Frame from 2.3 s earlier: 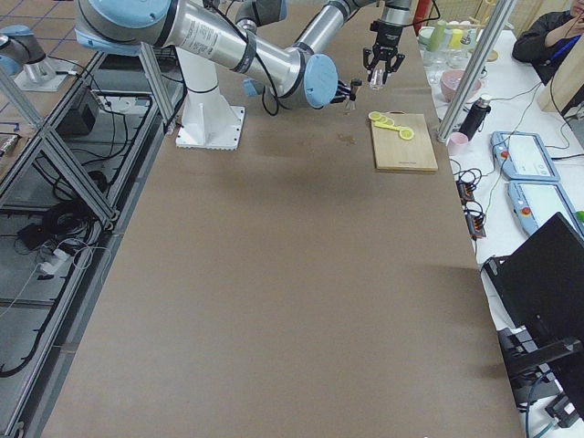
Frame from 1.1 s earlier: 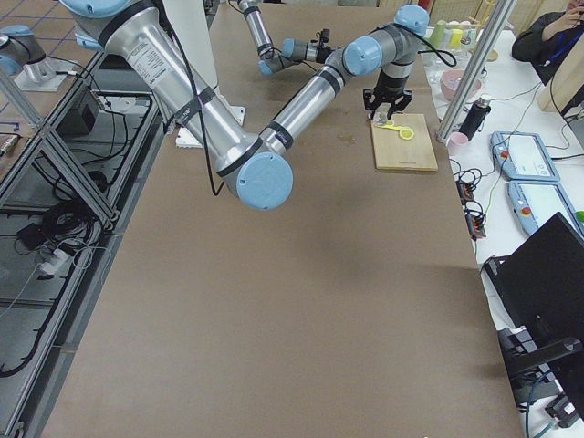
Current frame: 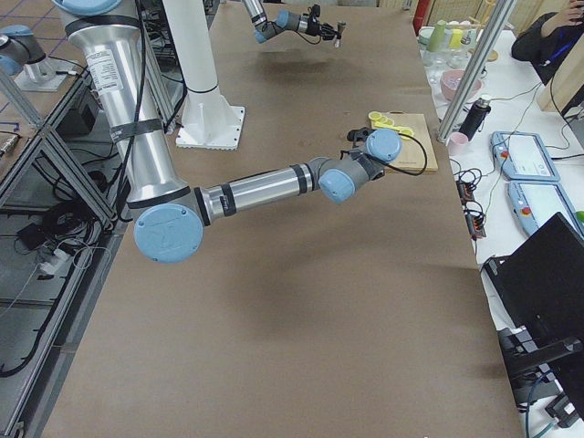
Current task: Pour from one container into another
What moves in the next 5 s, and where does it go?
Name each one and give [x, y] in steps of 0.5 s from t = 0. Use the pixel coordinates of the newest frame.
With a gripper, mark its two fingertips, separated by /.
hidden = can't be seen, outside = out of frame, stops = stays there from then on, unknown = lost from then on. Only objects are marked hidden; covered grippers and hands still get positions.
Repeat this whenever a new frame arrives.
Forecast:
metal jigger: [339, 35] [337, 36] [334, 37] [332, 38] [330, 40] stops
robot's left gripper: [341, 37]/[341, 39] [339, 36]/[340, 38] [338, 36]/[338, 38] [334, 40]/[334, 42] [332, 42]/[333, 43] [332, 42]/[332, 45] [329, 40]/[332, 47] [328, 38]/[331, 47] [327, 34]/[330, 42] [325, 26]/[327, 33] [325, 25]/[325, 32]
robot's right gripper: [346, 180]/[361, 180] [345, 204]/[359, 203] [342, 218]/[356, 216] [353, 220]/[366, 217] [368, 219]/[381, 216] [373, 220]/[387, 218] [374, 215]/[387, 214] [372, 216]/[385, 215] [370, 220]/[383, 217] stops

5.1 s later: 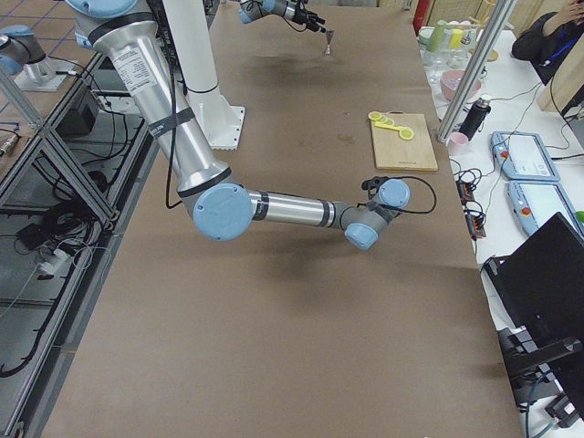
robot's left gripper: [325, 24]/[326, 32] [330, 20]/[330, 29] [340, 22]/[337, 31] [353, 14]/[348, 24] outside/[349, 9] outside outside outside outside outside outside
robot's right gripper: [369, 223]/[382, 220] [368, 224]/[381, 222] [368, 223]/[381, 222] [367, 222]/[381, 221] [363, 221]/[387, 218] [365, 216]/[389, 214] [373, 196]/[399, 197] [398, 182]/[424, 188] [418, 188]/[443, 200] [401, 218]/[421, 239] [369, 261]/[379, 290]

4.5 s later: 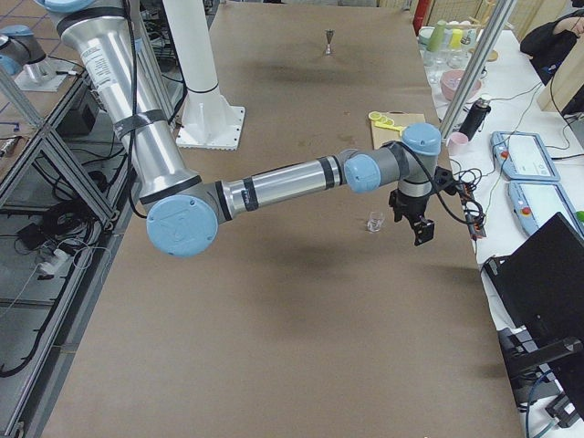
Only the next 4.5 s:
robot's right gripper: [399, 221]/[419, 243] [366, 263]/[376, 293] [337, 278]/[343, 309] [329, 282]/[335, 313] [331, 280]/[337, 312] [331, 280]/[337, 311] [333, 278]/[339, 310] stops

